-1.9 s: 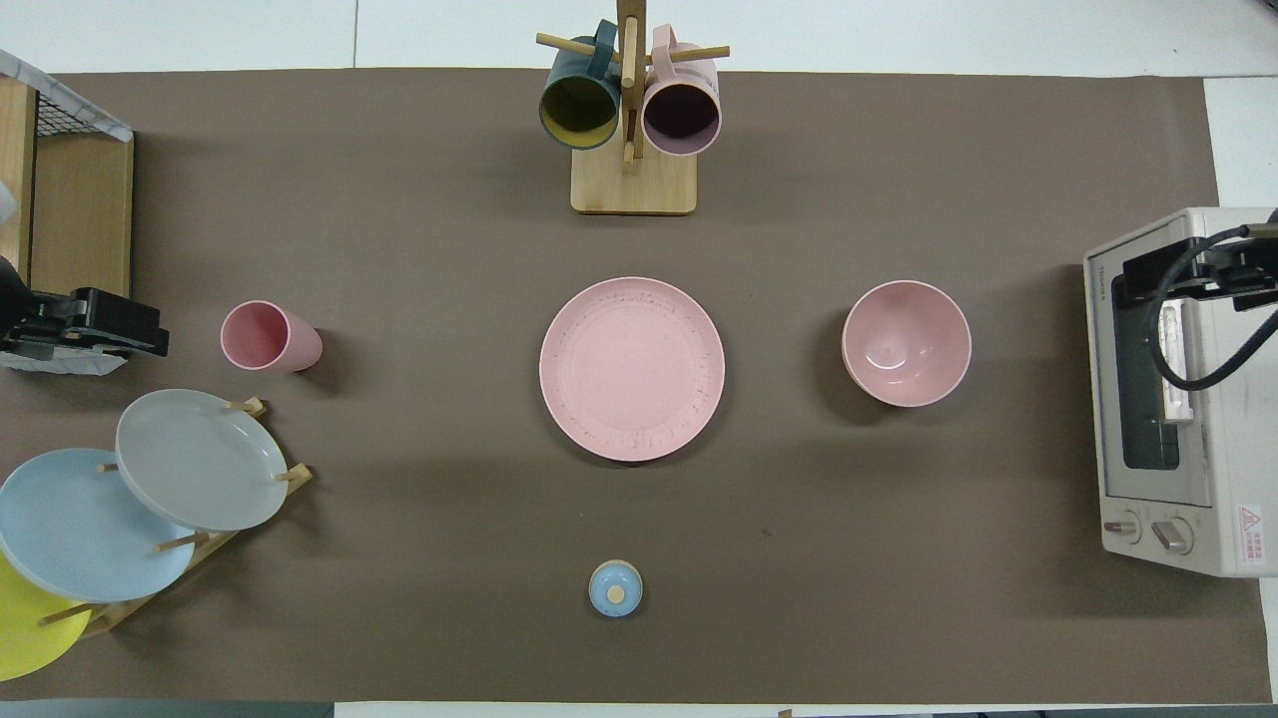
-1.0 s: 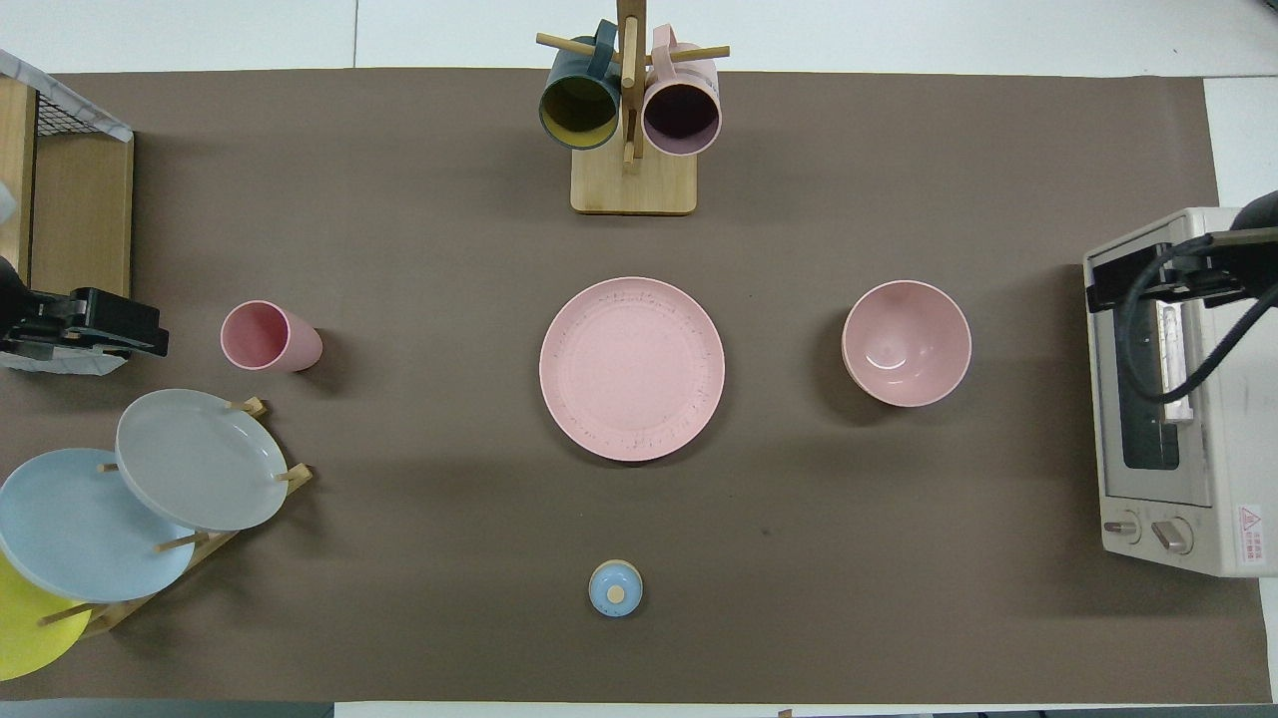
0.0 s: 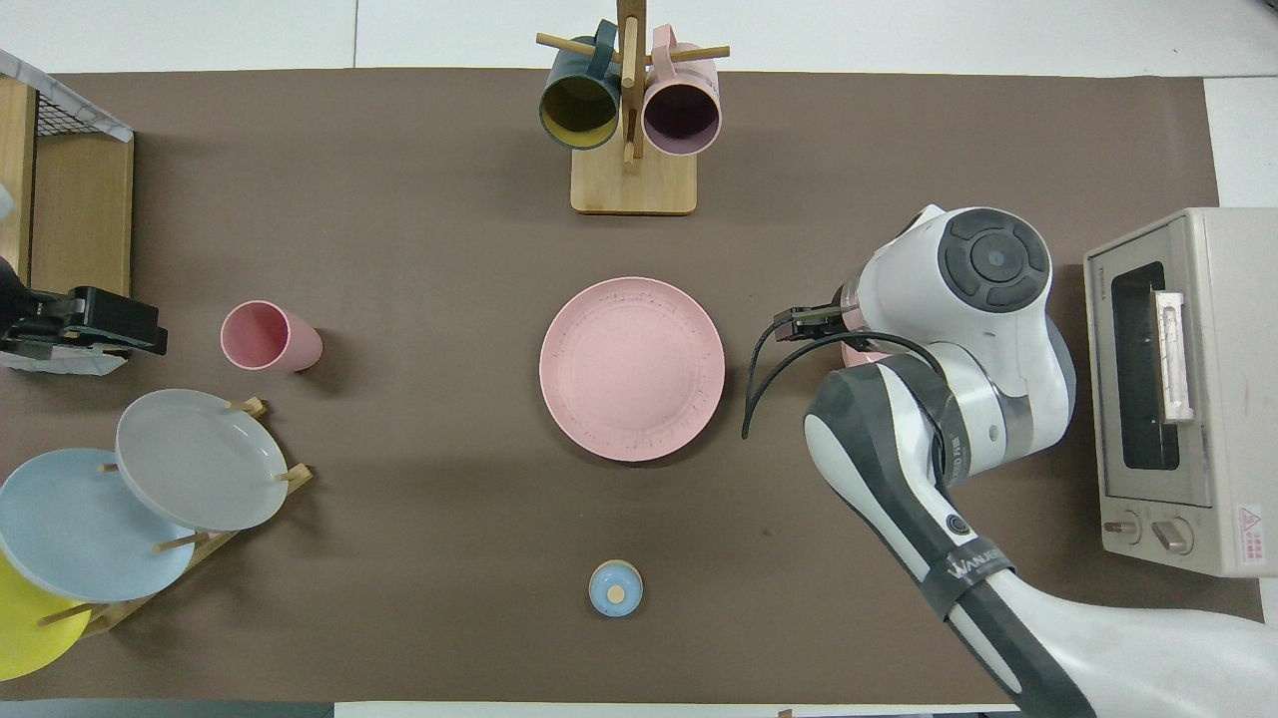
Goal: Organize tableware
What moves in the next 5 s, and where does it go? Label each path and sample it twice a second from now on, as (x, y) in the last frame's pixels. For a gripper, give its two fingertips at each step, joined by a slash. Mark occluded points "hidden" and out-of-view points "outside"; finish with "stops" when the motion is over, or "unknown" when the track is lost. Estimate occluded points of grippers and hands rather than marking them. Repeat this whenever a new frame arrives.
pink bowl: (907, 343) (907, 343) (907, 343) (913, 341) hidden (651, 358) (640, 371) stops
pink cup: (270, 337) (270, 337) (270, 337) (270, 337) (270, 337) (270, 337) (270, 337) (270, 338) (271, 345) (274, 334) (385, 318)
robot's left gripper: (153, 340)/(44, 345) (152, 340)/(42, 345) (151, 330)/(42, 335) (153, 325)/(45, 330) (196, 306)/(98, 311) (299, 294)/(220, 296) (314, 312)/(238, 318) (322, 330)/(252, 341) (308, 341)/(286, 345) (301, 334)/(296, 334) (398, 293)/(393, 294)
robot's right gripper: (868, 327)/(793, 333) (869, 355)/(810, 359) (857, 360)/(824, 362) (845, 354)/(840, 354) (695, 351)/(691, 351) (598, 367)/(594, 367) (582, 378)/(578, 378) (581, 381)/(578, 382) (606, 371)/(552, 373) (737, 301)/(653, 301) (1041, 290)/(938, 285)

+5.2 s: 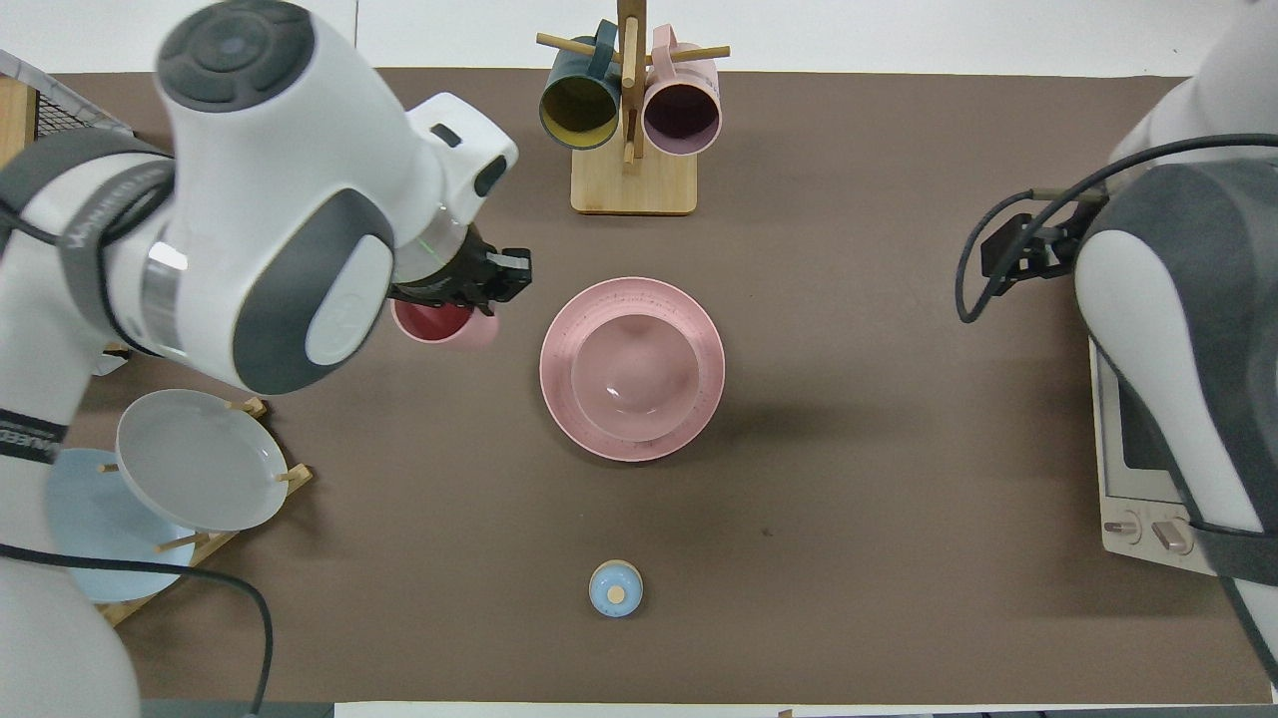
pink cup: (443, 313) hidden hidden hidden hidden (634, 367) stops
robot's left gripper: (483, 302)/(478, 302) (637, 335)/(632, 336) (654, 331)/(649, 332) (652, 336)/(648, 338) (652, 338)/(648, 339) (681, 336)/(627, 354) (665, 321)/(586, 346) (454, 273)/(358, 306) (229, 299)/(132, 317) (199, 295)/(96, 311) (165, 342)/(54, 358)
robot's right gripper: (1102, 290)/(996, 284) (1212, 322)/(1099, 316) (1247, 310)/(1135, 312) (1232, 307)/(1126, 306) (1238, 312)/(1132, 310) (1256, 319)/(1149, 314) (1266, 320)/(1158, 315) outside/(1192, 315) outside/(1205, 322) outside/(1207, 318) outside/(1191, 313)

